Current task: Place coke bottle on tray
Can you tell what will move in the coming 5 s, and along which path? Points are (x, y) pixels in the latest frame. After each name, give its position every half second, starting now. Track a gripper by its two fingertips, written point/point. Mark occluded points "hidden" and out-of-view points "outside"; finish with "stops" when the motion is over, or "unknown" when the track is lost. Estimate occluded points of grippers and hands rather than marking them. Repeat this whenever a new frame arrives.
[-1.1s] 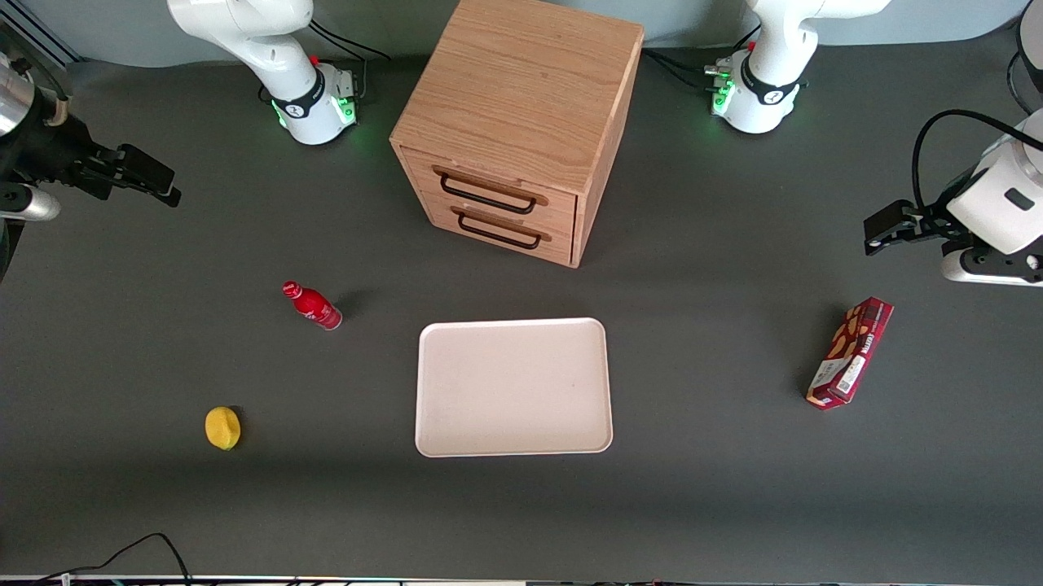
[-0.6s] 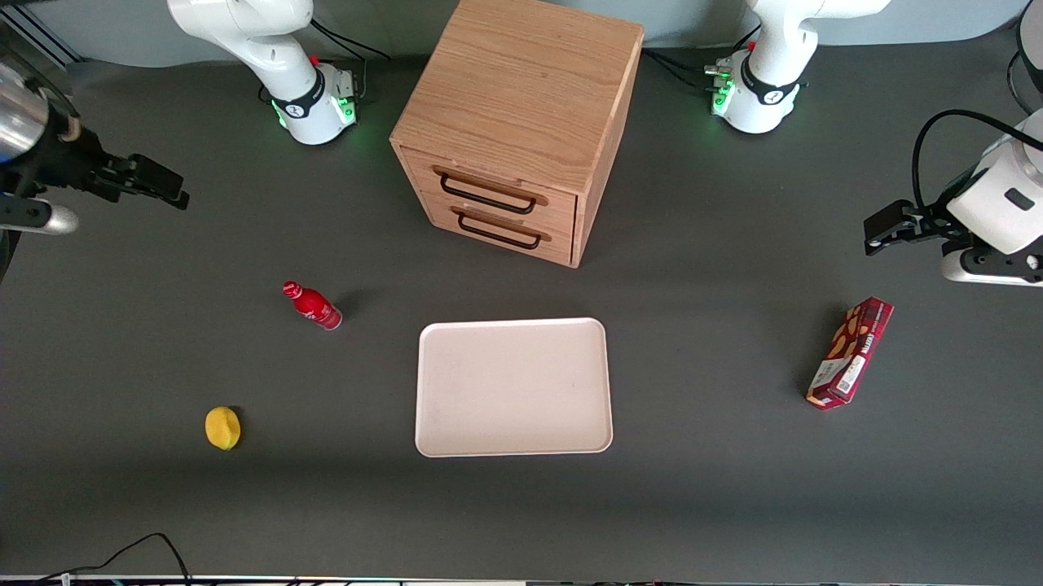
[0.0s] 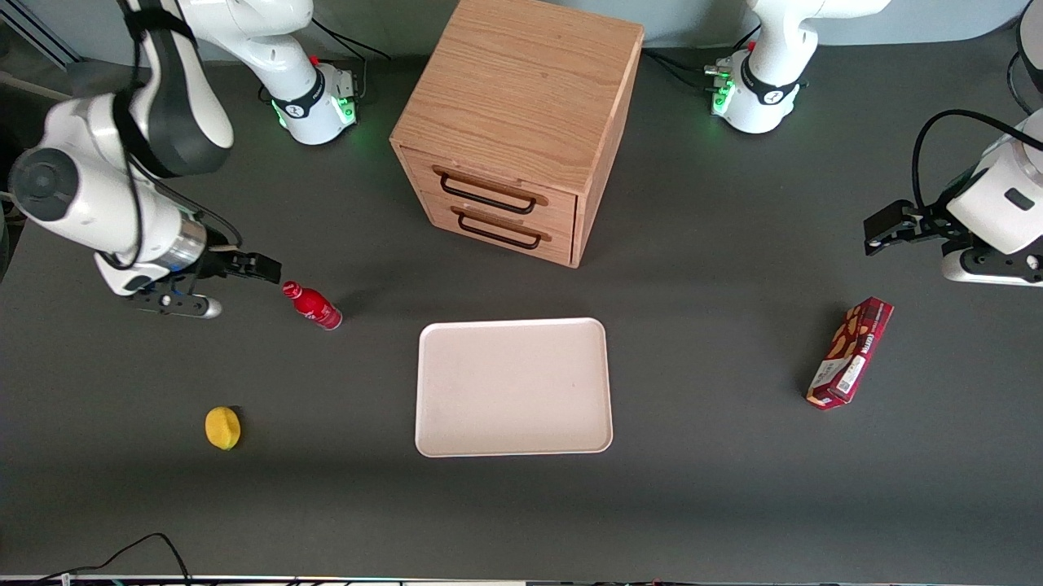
red coke bottle: (315, 308) (315, 308) (315, 308) (315, 308) (315, 307) (286, 296) (347, 344) (423, 405) (428, 423) stops
gripper: (228, 273)/(277, 278) (267, 286)/(310, 291) (276, 288)/(314, 291) (287, 296)/(315, 298) (295, 299)/(311, 300) (246, 282)/(265, 283) (318, 321)/(337, 326) (402, 399)/(418, 407) (405, 412)/(420, 420) (400, 414)/(424, 429) (345, 358)/(395, 381)

